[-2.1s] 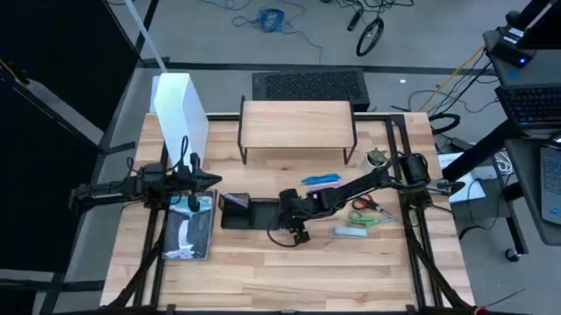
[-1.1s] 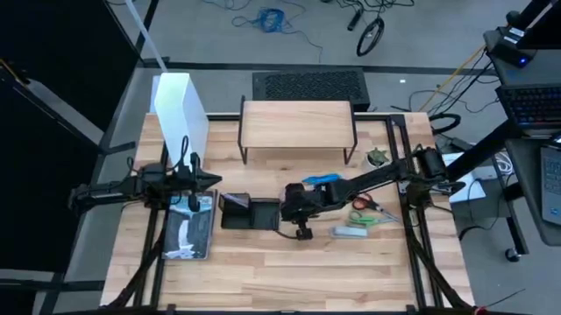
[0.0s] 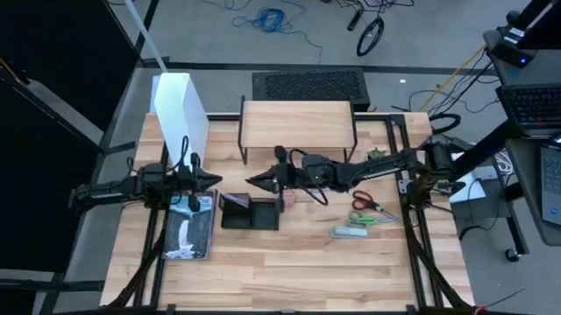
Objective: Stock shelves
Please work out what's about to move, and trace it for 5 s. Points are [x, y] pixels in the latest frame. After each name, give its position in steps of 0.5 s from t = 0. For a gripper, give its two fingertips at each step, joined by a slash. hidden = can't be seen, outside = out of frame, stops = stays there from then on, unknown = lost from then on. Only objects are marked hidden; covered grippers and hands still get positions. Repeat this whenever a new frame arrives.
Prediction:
dark pen: [248, 179] [242, 186] [236, 192] [232, 197] stops
right gripper: [246, 181]/[246, 179] [239, 186]/[239, 184] [231, 192]/[231, 189] [228, 197]/[227, 193] [243, 199]/[243, 187] [279, 192]/[280, 178] [327, 192]/[327, 179] [334, 194]/[334, 183] stops

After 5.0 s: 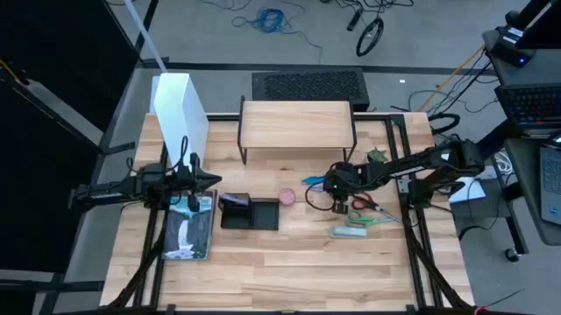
purple pen: [325, 187] [325, 187] [326, 191] [327, 201] hidden hidden hidden [304, 187] [281, 167] [266, 156] [263, 157]
left gripper: [222, 178]/[222, 179] [222, 178]/[222, 179] [222, 177]/[222, 179] [221, 176]/[221, 178] [221, 176]/[221, 178] [221, 176]/[221, 178] [221, 176]/[221, 178] [222, 173]/[222, 177] [225, 167]/[225, 176] [233, 163]/[233, 174] [249, 162]/[250, 172]
right gripper: [336, 191]/[336, 186] [335, 190]/[335, 187] [334, 193]/[334, 189] [332, 201]/[333, 197] [325, 197]/[326, 194] [318, 194]/[319, 191] [317, 193]/[317, 190] [305, 186]/[306, 182] [279, 169]/[280, 166] [263, 159]/[263, 156] [262, 159]/[262, 156]

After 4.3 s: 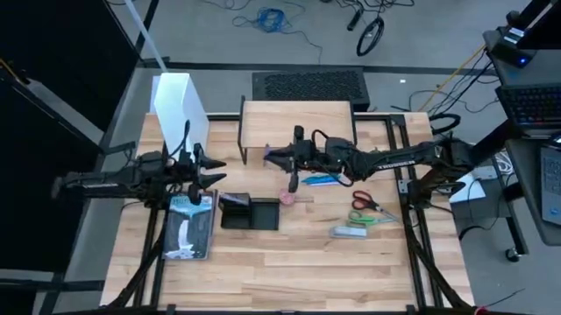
purple pen: [266, 156] [264, 157] [262, 158] [261, 163] [259, 170] [259, 176] [259, 179] [259, 179] [259, 179] [258, 175] [251, 178]
left gripper: [226, 164]/[226, 175] [242, 162]/[243, 173] [258, 161]/[260, 171] [264, 160]/[265, 168] [263, 159]/[264, 164] [262, 158]/[262, 161] [263, 161]/[263, 164] [263, 161]/[263, 164] [261, 155]/[262, 164] [249, 148]/[251, 163] [232, 157]/[234, 170]
right gripper: [264, 158]/[264, 156] [262, 159]/[263, 156] [261, 160]/[262, 156] [263, 164]/[263, 161] [266, 171]/[266, 168] [266, 176]/[266, 173] [255, 173]/[255, 171] [248, 176]/[248, 173] [249, 176]/[249, 173] [249, 177]/[249, 174] [243, 183]/[243, 180]

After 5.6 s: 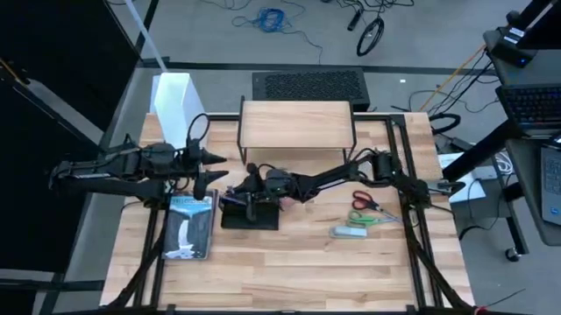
pale pink pen: [326, 184] [326, 184] [326, 184] hidden hidden [326, 184] [326, 184] [326, 184] [326, 190] [325, 197] [322, 197]
blue pen: hidden hidden [321, 178] hidden hidden [321, 178] [321, 178] [323, 172] [327, 163] stops
right gripper: [227, 194]/[227, 191] [238, 193]/[238, 185] [248, 191]/[248, 179] [280, 190]/[280, 176] [319, 188]/[320, 176] [330, 187]/[331, 176] [335, 186]/[336, 176] [336, 187]/[337, 178] [336, 193]/[339, 186] [334, 200]/[338, 192] [329, 200]/[334, 192]

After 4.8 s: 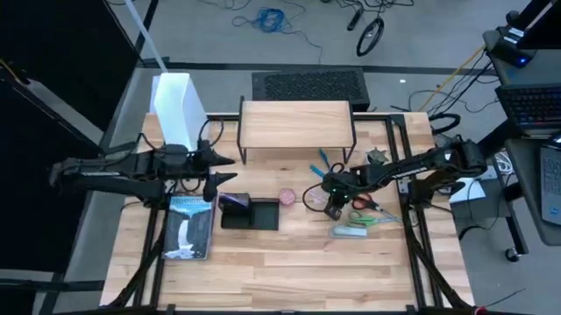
pale pink pen: [323, 197] [321, 197] hidden hidden [317, 205] [317, 205] [318, 207] [318, 208] [318, 207] [317, 204] [313, 200]
left gripper: [235, 162]/[238, 174] [236, 162]/[238, 175] [236, 162]/[238, 175] [236, 162]/[238, 175] [236, 162]/[238, 175] [246, 163]/[248, 176] [254, 164]/[256, 178] [257, 164]/[259, 179] stops
right gripper: [330, 200]/[336, 192] [326, 200]/[330, 193] [326, 202]/[330, 195] [325, 202]/[329, 196] [325, 206]/[330, 197] [324, 208]/[329, 199] [321, 209]/[325, 201] [319, 210]/[322, 204] [320, 209]/[323, 205] [324, 208]/[326, 205] [322, 204]/[323, 200]

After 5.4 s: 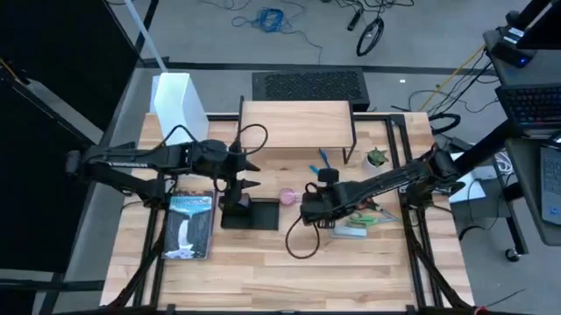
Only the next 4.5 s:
pale pink pen: [309, 197] [303, 192] [299, 191] [298, 190] [296, 189] [291, 183] [288, 184] [287, 188] [285, 188] [263, 183]
left gripper: [260, 170]/[260, 184] [279, 181]/[279, 193] [288, 186]/[288, 194] [289, 188]/[289, 193] [288, 187]/[288, 191] [279, 181]/[278, 185] [273, 181]/[272, 185] [273, 184]/[272, 189] [270, 184]/[267, 193] [240, 170]/[239, 181]
right gripper: [320, 199]/[320, 196] [315, 194]/[315, 190] [312, 193]/[312, 189] [315, 195]/[316, 186] [323, 198]/[325, 180] [310, 198]/[316, 182] [290, 196]/[295, 180] [283, 193]/[285, 183] [281, 191]/[282, 186] [259, 185]/[259, 181]

